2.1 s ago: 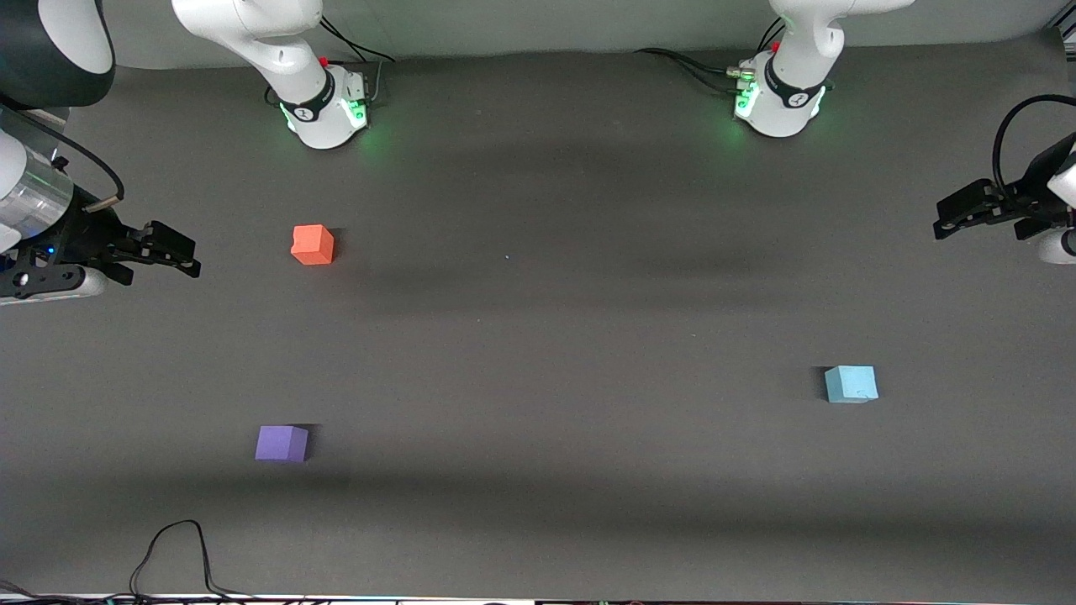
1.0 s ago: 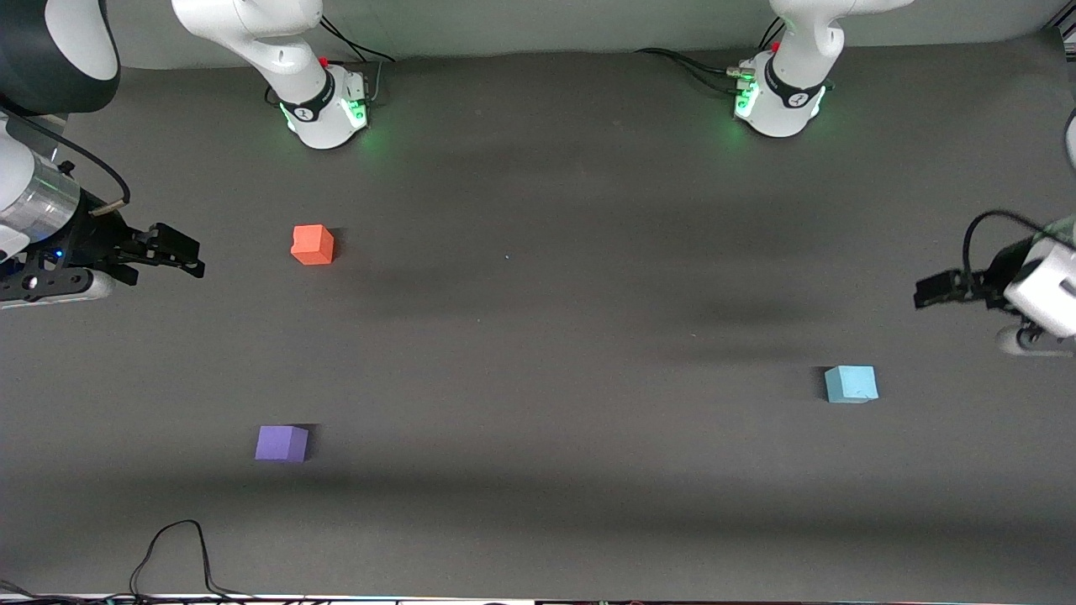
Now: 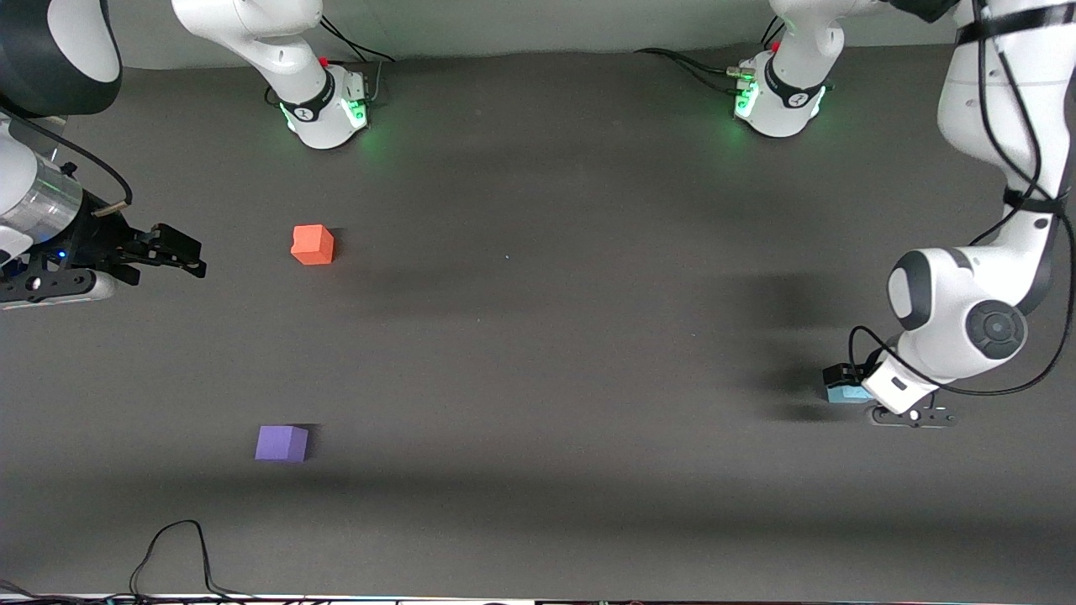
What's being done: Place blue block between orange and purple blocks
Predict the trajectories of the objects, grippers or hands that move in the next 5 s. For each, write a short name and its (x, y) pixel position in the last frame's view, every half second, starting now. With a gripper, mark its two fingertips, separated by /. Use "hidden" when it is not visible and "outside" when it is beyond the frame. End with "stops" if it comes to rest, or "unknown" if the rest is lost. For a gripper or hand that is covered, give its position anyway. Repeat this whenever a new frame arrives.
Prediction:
light blue block: (851, 383) (851, 385) (840, 383) (812, 371) hidden hidden (508, 292) stops
robot's left gripper: (833, 383)/(881, 384) (829, 386)/(861, 387) (843, 384)/(874, 385) (753, 368)/(787, 364) (548, 301)/(579, 298) (485, 281)/(513, 281) (493, 294)/(519, 294) (486, 298)/(530, 296) (619, 336)/(676, 329) (822, 323)/(882, 317) (920, 259)/(990, 257)
robot's right gripper: (140, 278)/(201, 271) (140, 278)/(201, 271) (140, 278)/(201, 271) (140, 278)/(201, 271) (141, 278)/(202, 271) (142, 278)/(203, 271) (143, 278)/(204, 271) (145, 279)/(206, 272) (147, 279)/(207, 272) (260, 257)/(319, 259) (421, 224)/(480, 236)

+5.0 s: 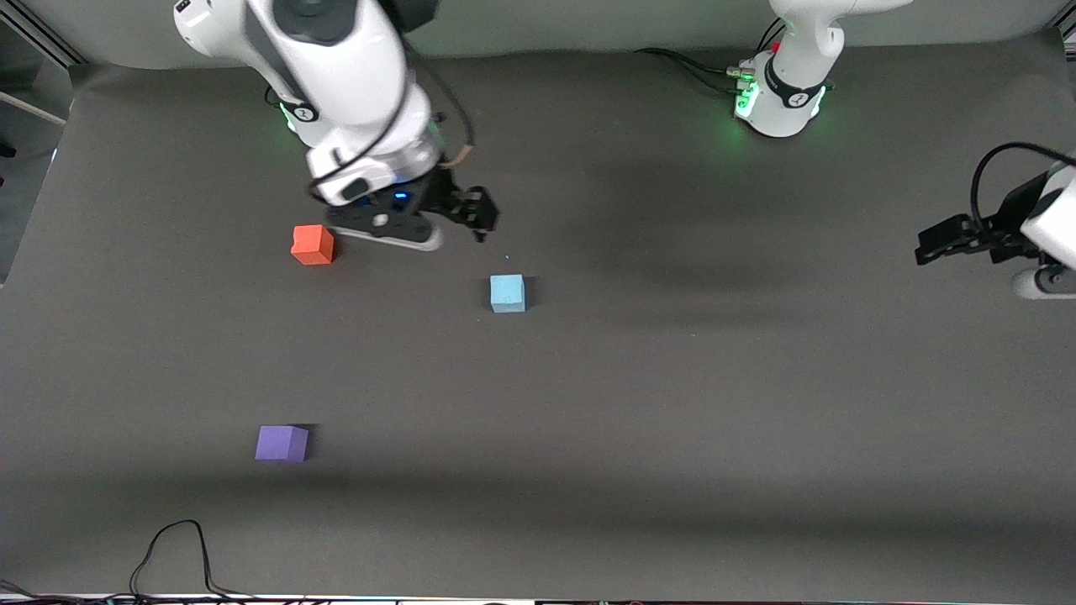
light blue block: (508, 292) (508, 292) (508, 292) (508, 292) (508, 293) (487, 296) (421, 291) (338, 285) (272, 295) (249, 308) (280, 325)
robot's left gripper: (919, 261)/(988, 259) (929, 240)/(1002, 240) stops
robot's right gripper: (416, 225)/(475, 236) (467, 245)/(522, 253) (481, 278)/(526, 282) (486, 283)/(528, 285) (489, 292)/(529, 294) (488, 302)/(515, 303) (404, 286)/(441, 287) (313, 286)/(352, 290) (258, 293)/(296, 299) (226, 297)/(259, 302) (288, 324)/(313, 329)

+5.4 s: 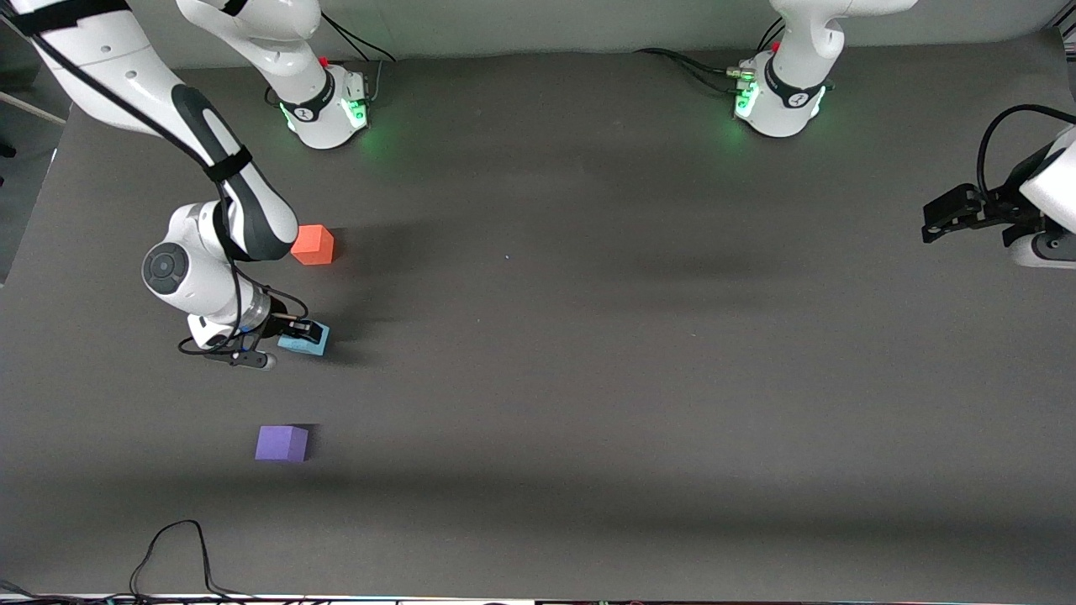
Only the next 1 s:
robot's right gripper: (292, 334)/(316, 338) (287, 335)/(317, 339) (244, 324)/(289, 328)

